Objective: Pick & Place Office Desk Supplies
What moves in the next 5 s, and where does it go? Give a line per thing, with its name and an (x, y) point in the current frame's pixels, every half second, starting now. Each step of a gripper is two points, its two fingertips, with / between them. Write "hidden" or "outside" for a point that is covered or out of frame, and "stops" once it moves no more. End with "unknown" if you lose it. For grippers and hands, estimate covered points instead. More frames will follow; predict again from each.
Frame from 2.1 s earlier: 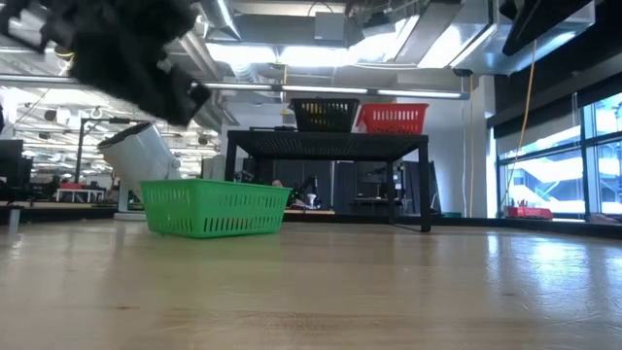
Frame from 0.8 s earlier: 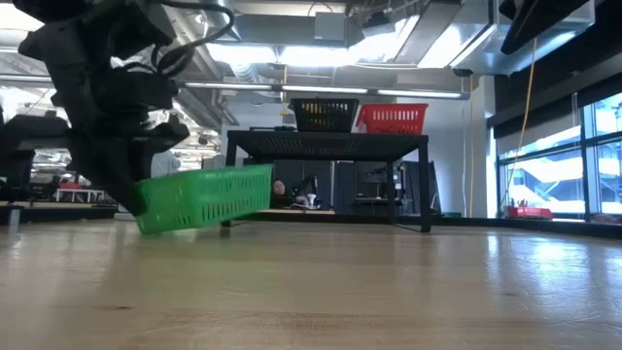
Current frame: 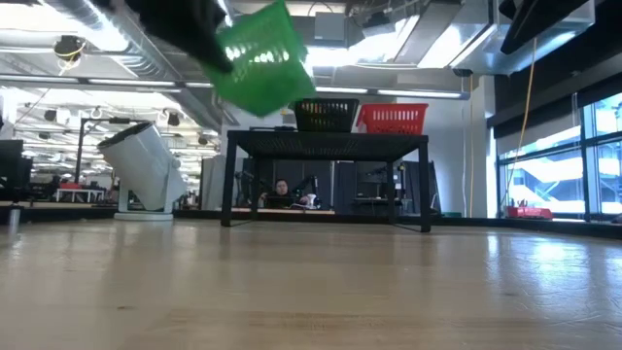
green plastic basket: (258, 61) (247, 57) (248, 102) (252, 113) (254, 113) stops
robot's left gripper: (230, 78)/(230, 78) (232, 66)/(232, 66) (235, 103)/(235, 103) (238, 120)/(238, 120) (238, 119)/(238, 119) (238, 118)/(238, 118) (242, 117)/(242, 117) (244, 116)/(244, 116) (244, 116)/(243, 117) (246, 111)/(244, 114) (253, 100)/(250, 105)

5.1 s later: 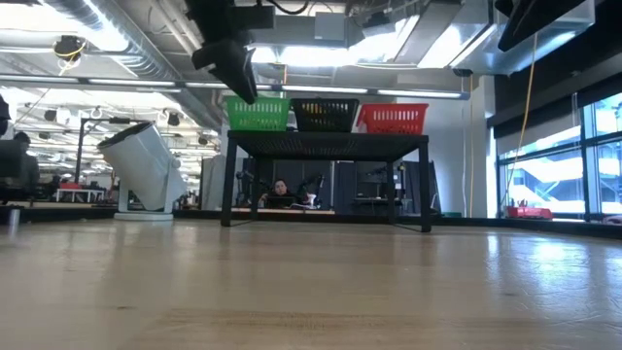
robot's left gripper: (255, 99)/(252, 104) (257, 97)/(255, 101) (260, 91)/(258, 94) (264, 88)/(262, 92) (262, 96)/(261, 98) (263, 101)/(263, 101) (263, 103)/(263, 103) (261, 91)/(260, 92) (265, 97)/(265, 97) (267, 74)/(266, 76) (253, 9)/(253, 4)
robot's right gripper: (517, 39)/(501, 49) (517, 39)/(501, 50) (517, 39)/(501, 49) (516, 37)/(500, 48) (516, 37)/(500, 48) (516, 37)/(500, 48) (516, 37)/(500, 48) (516, 37)/(500, 48) (517, 37)/(501, 48) (515, 37)/(501, 49) (546, 26)/(524, 45)

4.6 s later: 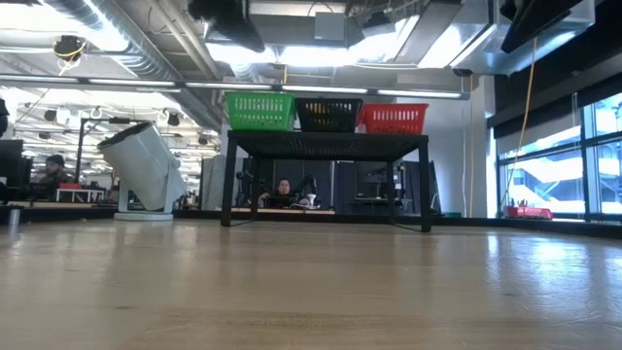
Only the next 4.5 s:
robot's left gripper: (265, 58)/(263, 60) (254, 4)/outside outside (190, 11)/(187, 1) (186, 46)/(183, 36) (185, 79)/(182, 69) (183, 89)/(179, 80) (184, 93)/(182, 85) stops
robot's right gripper: (517, 37)/(503, 50) (541, 26)/(519, 44) outside (550, 3)/(523, 30) (552, 42)/(527, 65) (556, 61)/(530, 84) (554, 85)/(529, 105) (531, 106)/(513, 120) stops

